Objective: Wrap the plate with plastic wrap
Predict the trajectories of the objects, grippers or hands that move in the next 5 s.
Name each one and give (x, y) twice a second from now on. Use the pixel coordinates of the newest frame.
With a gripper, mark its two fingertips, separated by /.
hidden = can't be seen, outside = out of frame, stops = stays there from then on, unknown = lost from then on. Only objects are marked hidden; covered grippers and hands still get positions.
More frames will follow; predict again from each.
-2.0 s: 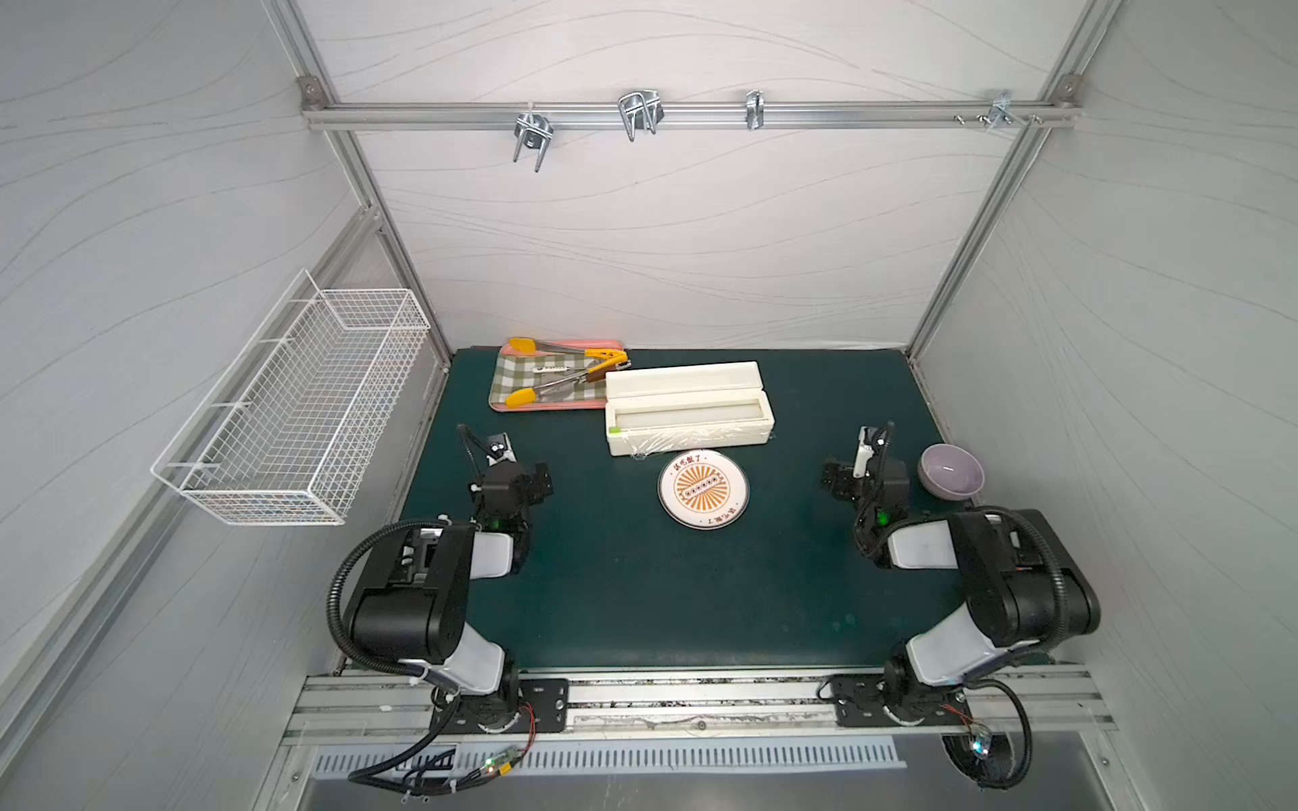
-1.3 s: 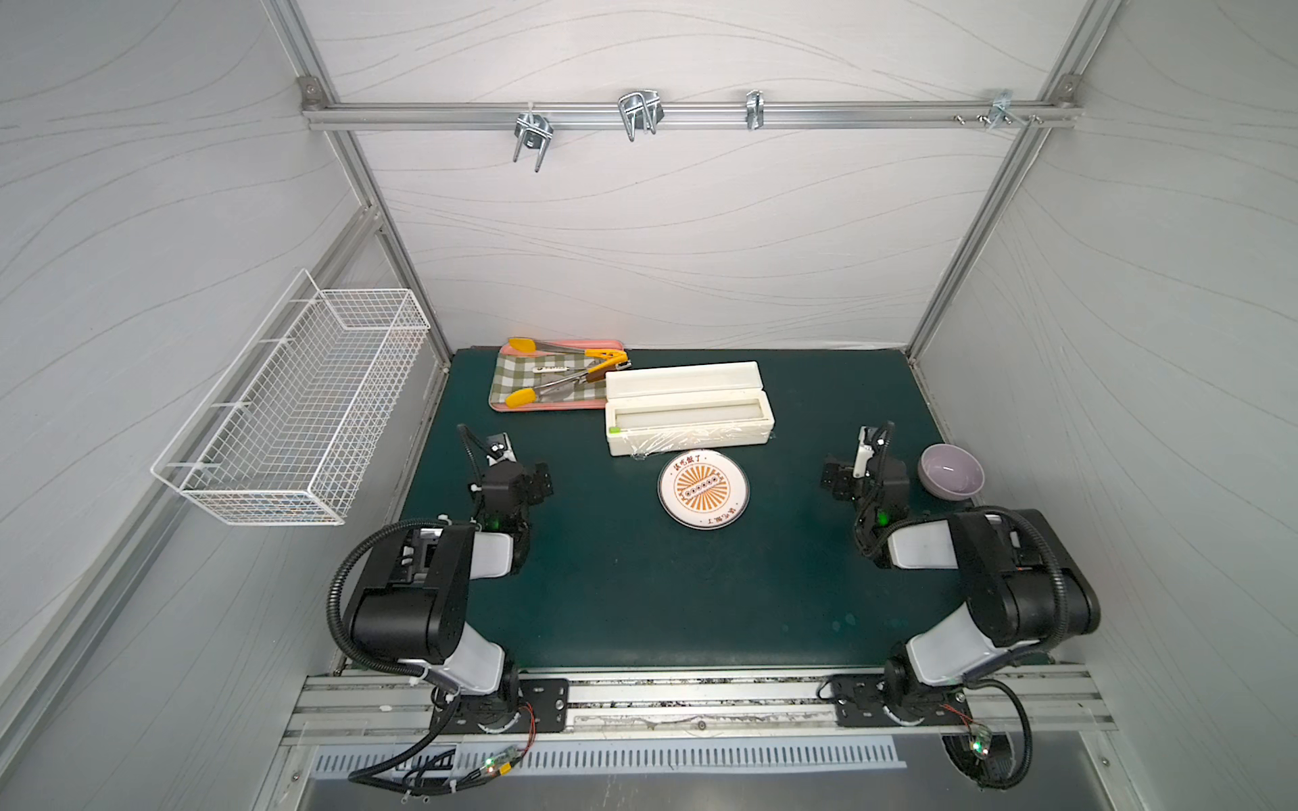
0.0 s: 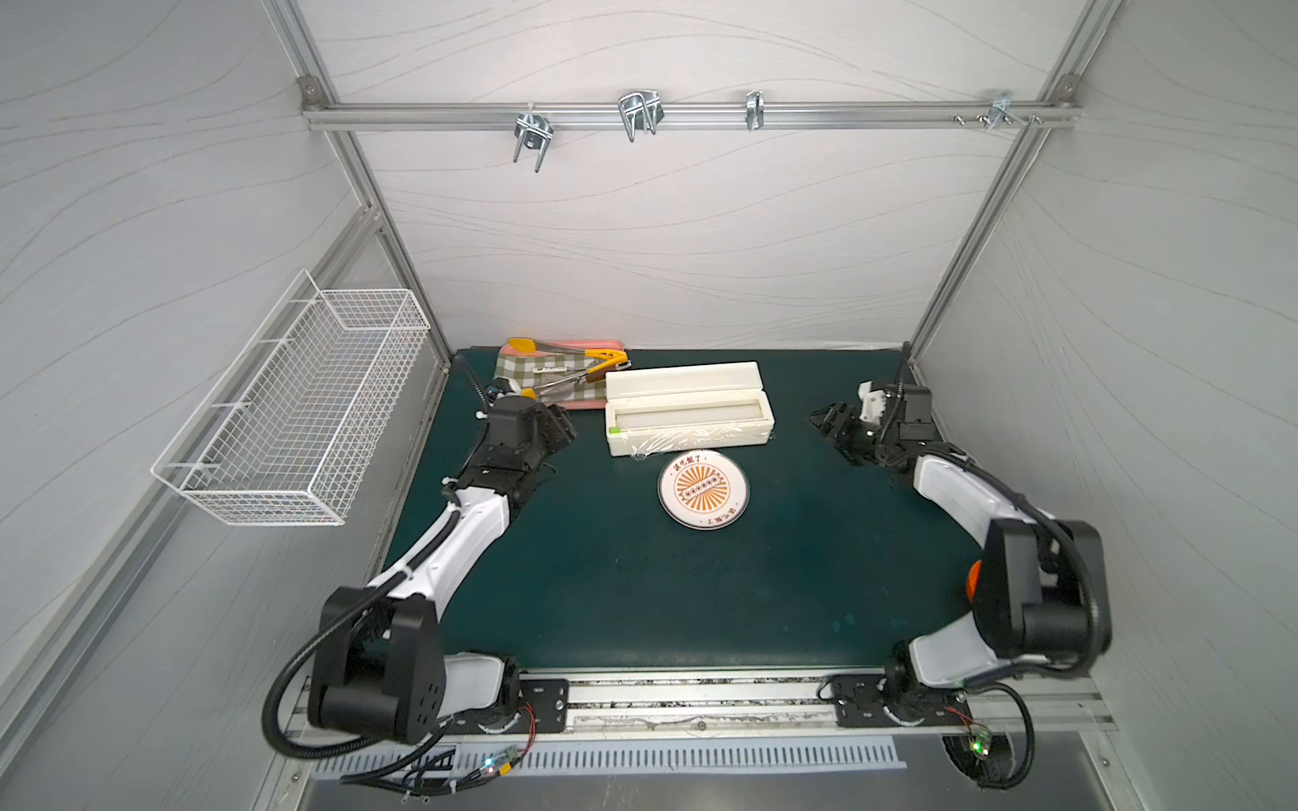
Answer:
clear plastic wrap sheet: (688, 436) (688, 436) (688, 436) (689, 436) (690, 427) (691, 415) (692, 403) (700, 422) (706, 460) (709, 473) (712, 485)
robot's left gripper: (538, 428)/(566, 411) (620, 463)/(644, 451) (633, 458)/(652, 450) (645, 457)/(649, 455) (643, 422)/(644, 422) (632, 405)/(632, 404) (629, 390)/(629, 389) (640, 420)/(640, 420) (655, 489)/(656, 489) (661, 546)/(661, 546) (663, 562)/(663, 562)
robot's right gripper: (809, 415)/(828, 433) (770, 425)/(785, 445) (754, 419)/(767, 436) (757, 428)/(760, 432) (767, 412)/(767, 413) (770, 381)/(770, 381) (782, 368)/(782, 368) (796, 403)/(796, 403) (800, 472)/(800, 472) (797, 525)/(797, 525) (798, 542)/(798, 542)

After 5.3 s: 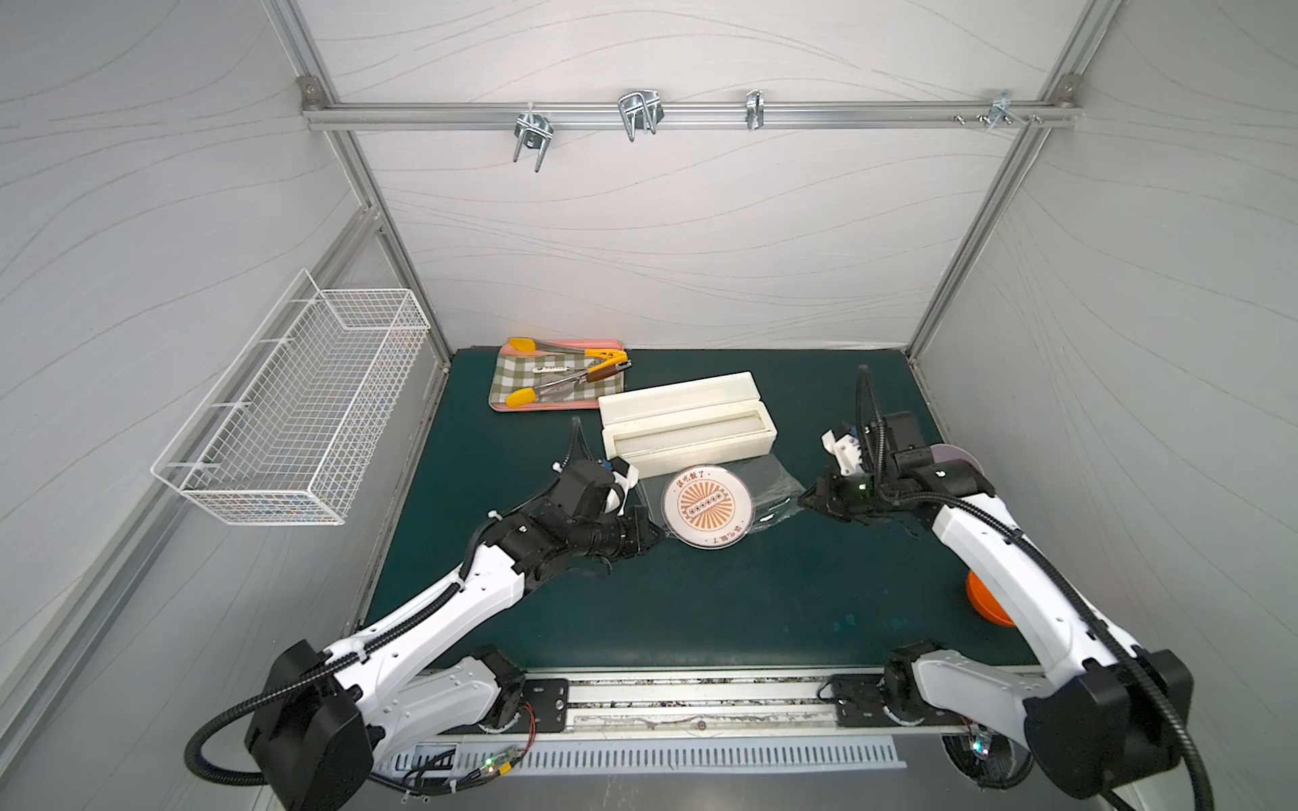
clear plastic wrap sheet: (714, 493) (718, 497) (720, 517) (722, 521) (717, 511) (709, 494) (703, 483) stops
robot's left gripper: (666, 536)/(667, 536) (663, 546)/(663, 545) (669, 586)/(670, 586) (671, 583)/(671, 583) (664, 561)/(664, 561) (658, 534)/(658, 534) (652, 510)/(652, 510) (629, 513)/(642, 506) (673, 508)/(685, 498) (667, 516)/(679, 508) (670, 503)/(675, 498)
robot's right gripper: (801, 501)/(801, 501) (808, 506)/(808, 506) (809, 552)/(809, 552) (809, 556)/(809, 556) (798, 535)/(798, 535) (776, 498)/(776, 498) (765, 481)/(765, 481) stops

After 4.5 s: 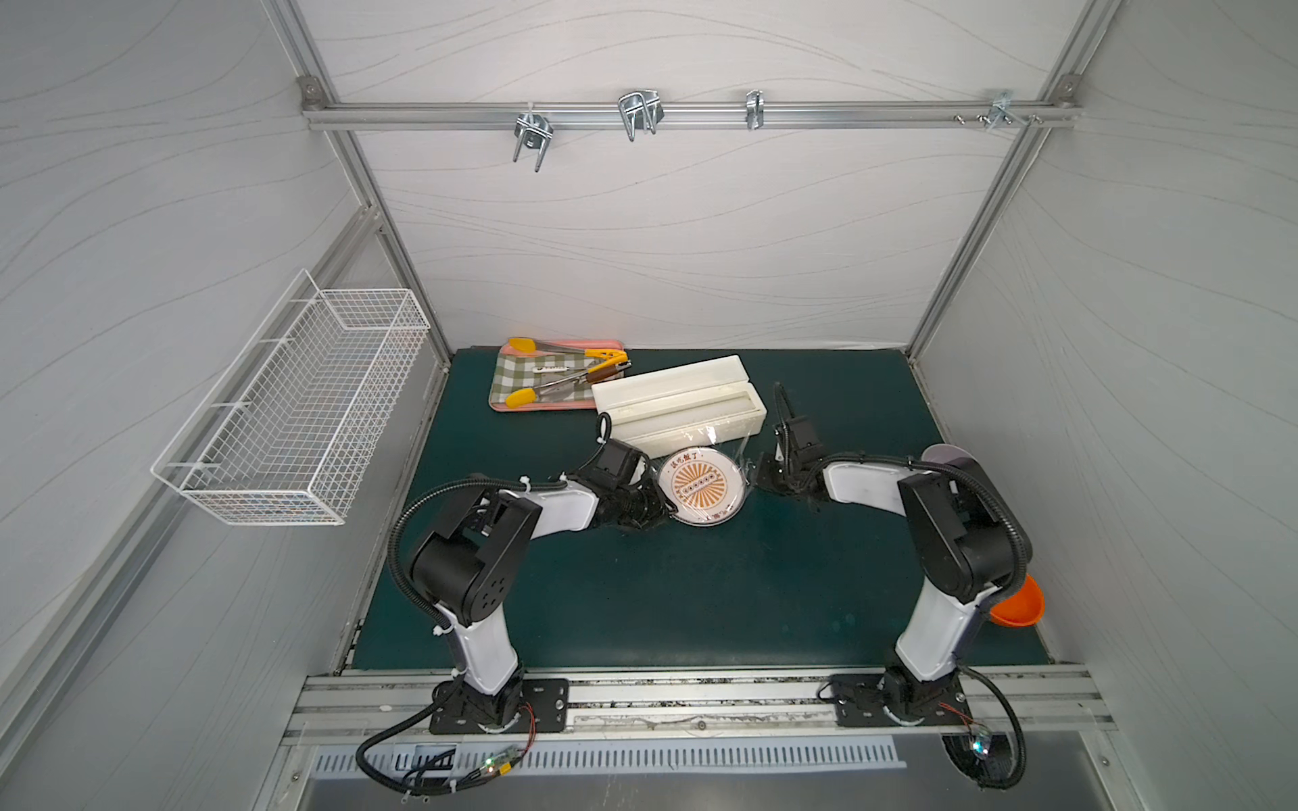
round plate with orange sunburst: (700, 485) (701, 483) (702, 483) (697, 483) (697, 476) (698, 470) (701, 468) (703, 463) (702, 457) (700, 425) (701, 449)
clear plastic wrap sheet: (702, 481) (702, 479) (703, 477) (705, 476) (706, 472) (706, 468) (705, 466) (703, 461) (702, 455) (700, 428) (700, 445)
robot's left gripper: (667, 516)/(679, 508) (670, 503)/(675, 498) (670, 495)/(671, 494) (667, 498)/(667, 497) (669, 486)/(670, 486) (667, 485)/(668, 484) (668, 485)/(669, 484) (672, 482)/(673, 481) (671, 476)/(672, 475) (666, 442)/(667, 441) (663, 431)/(664, 430)
robot's right gripper: (762, 477)/(762, 477) (761, 477)/(761, 477) (755, 471)/(772, 478) (785, 489)/(808, 499) (812, 477)/(843, 487) (748, 471)/(763, 476) (733, 460)/(748, 469) (730, 445)/(735, 451) (734, 447)/(734, 448) (735, 414)/(736, 415) (739, 404)/(739, 405)

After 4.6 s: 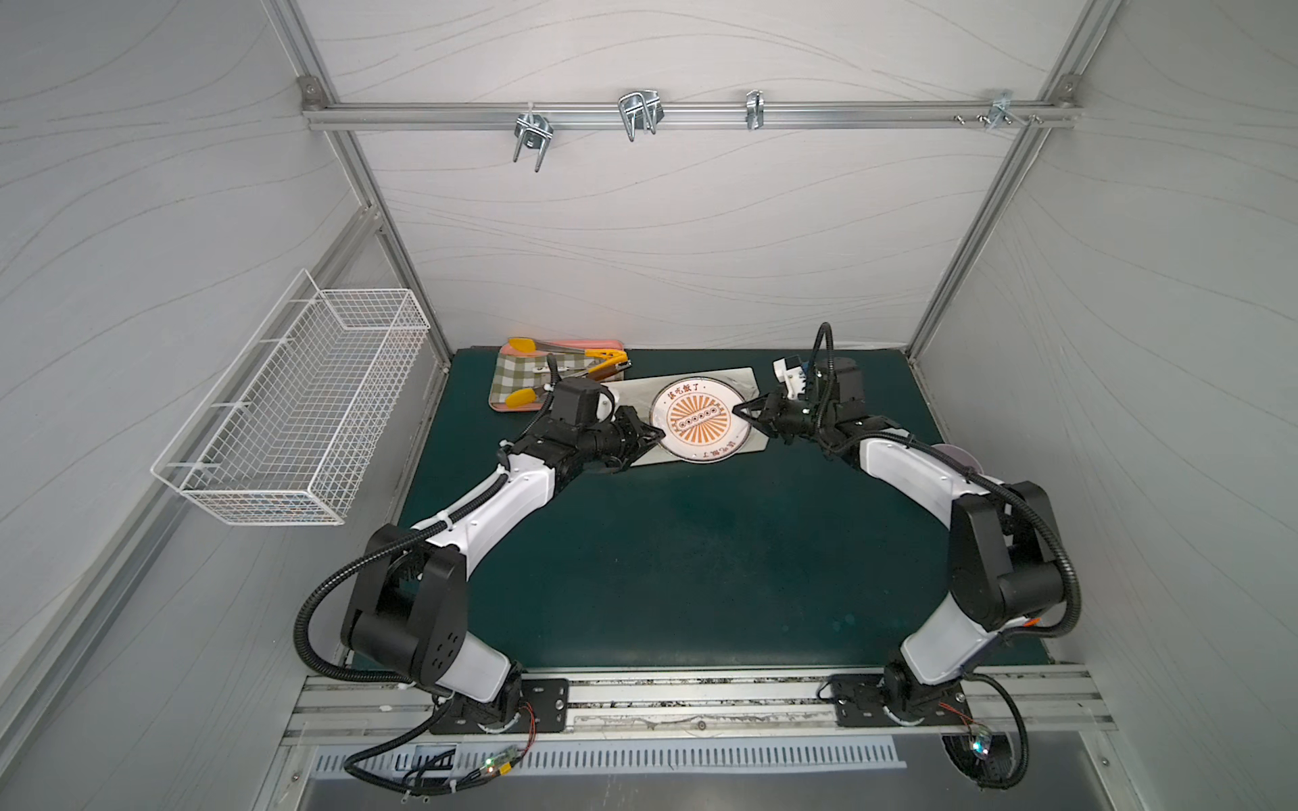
round plate with orange sunburst: (700, 418) (702, 457) (704, 496) (706, 535) (706, 553) stops
clear plastic wrap sheet: (700, 422) (700, 451) (700, 481) (700, 511) stops
robot's left gripper: (665, 437)/(666, 436) (663, 429)/(664, 428) (665, 479)/(666, 478) (665, 545)/(666, 544) (666, 564)/(667, 563) (665, 565)/(667, 563) (647, 578)/(663, 568) (593, 503)/(610, 489) (590, 423)/(606, 413) (602, 425)/(614, 418) (606, 420)/(614, 415)
robot's right gripper: (735, 409)/(736, 410) (740, 402)/(741, 402) (744, 449)/(744, 450) (747, 527)/(748, 527) (744, 547)/(745, 548) (741, 546)/(744, 547) (741, 538)/(763, 546) (737, 460)/(766, 458) (632, 409)/(642, 397) (608, 433)/(613, 420) (607, 439)/(609, 430)

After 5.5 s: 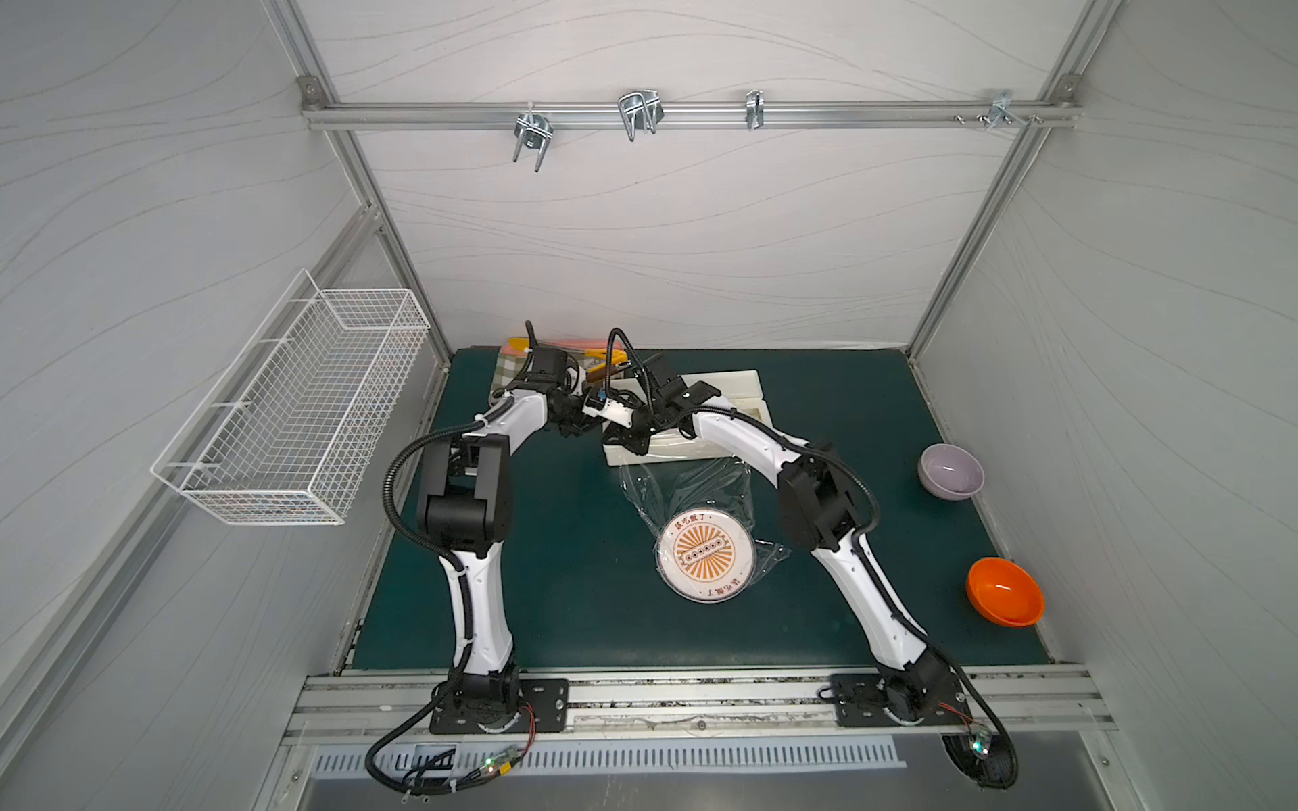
robot's right gripper: (603, 439)/(604, 436) (605, 438)/(605, 435) (612, 438)/(613, 435) (613, 445)/(616, 432) (618, 432)/(621, 420) (618, 439)/(620, 430) (618, 438)/(619, 435) (622, 438)/(622, 435) (648, 439)/(648, 436) (678, 440)/(679, 437) (693, 442)/(693, 439)

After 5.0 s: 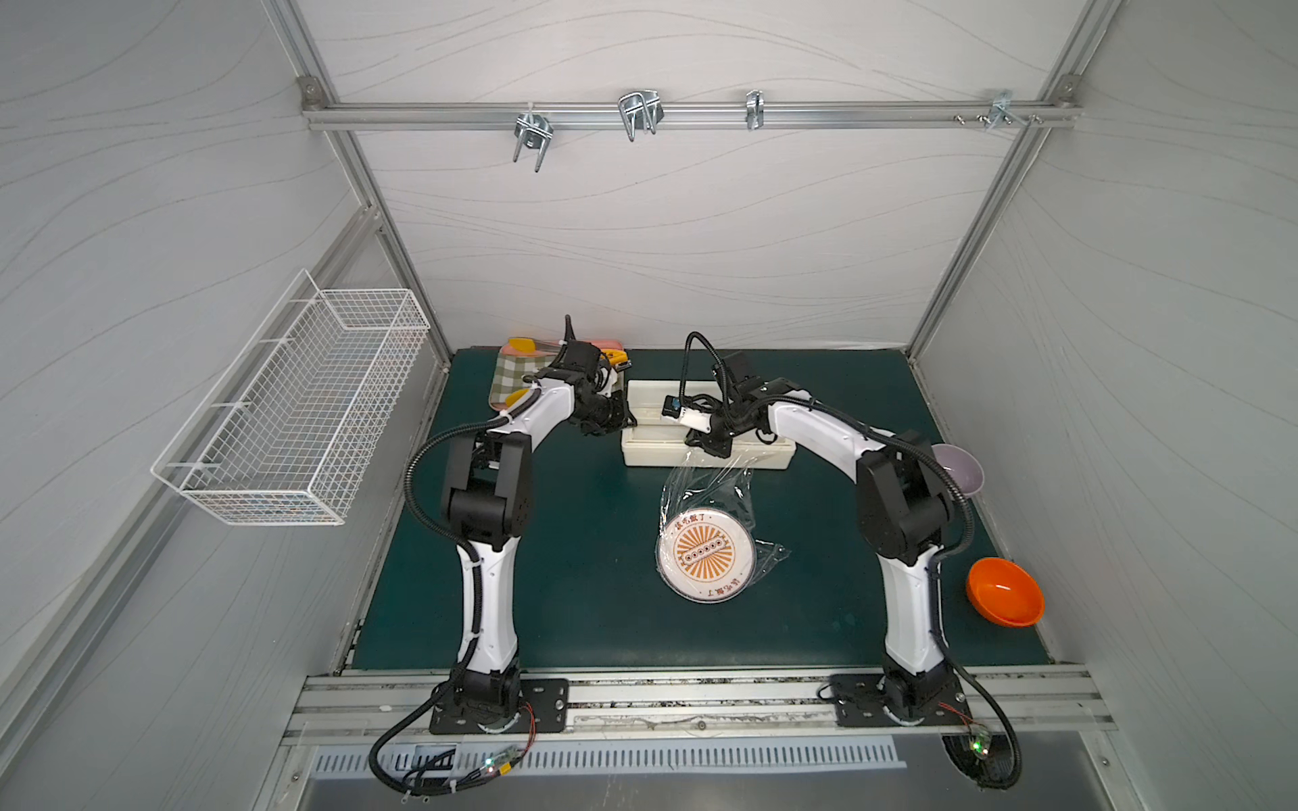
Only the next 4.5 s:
robot's right gripper: (693, 442)/(693, 439) (749, 443)/(750, 440) (764, 449)/(765, 446) (782, 450)/(783, 446) (787, 451)/(788, 448) (790, 447)/(794, 435) (784, 399)/(802, 387) (752, 434)/(774, 442) (756, 445)/(757, 446) (746, 460)/(746, 460)

